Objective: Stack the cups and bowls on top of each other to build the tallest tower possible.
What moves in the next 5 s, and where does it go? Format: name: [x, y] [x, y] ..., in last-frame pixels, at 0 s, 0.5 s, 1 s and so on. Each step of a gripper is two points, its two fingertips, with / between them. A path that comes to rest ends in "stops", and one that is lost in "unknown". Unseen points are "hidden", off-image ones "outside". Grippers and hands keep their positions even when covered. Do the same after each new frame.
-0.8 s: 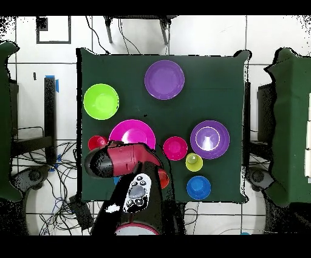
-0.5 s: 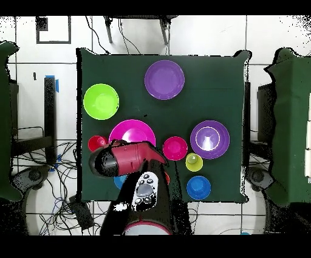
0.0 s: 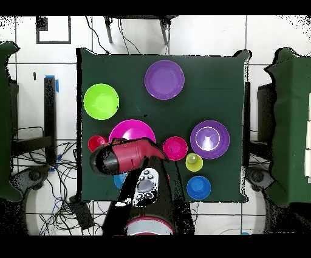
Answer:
gripper: [127, 141]/[137, 143] [106, 141]/[115, 142] [93, 140]/[103, 141] [96, 145]/[105, 145] [101, 148]/[109, 148] [103, 144]/[104, 144] [103, 140]/[103, 140] [109, 136]/[109, 136] [121, 127]/[121, 127] [144, 116]/[144, 116] [166, 112]/[166, 112]

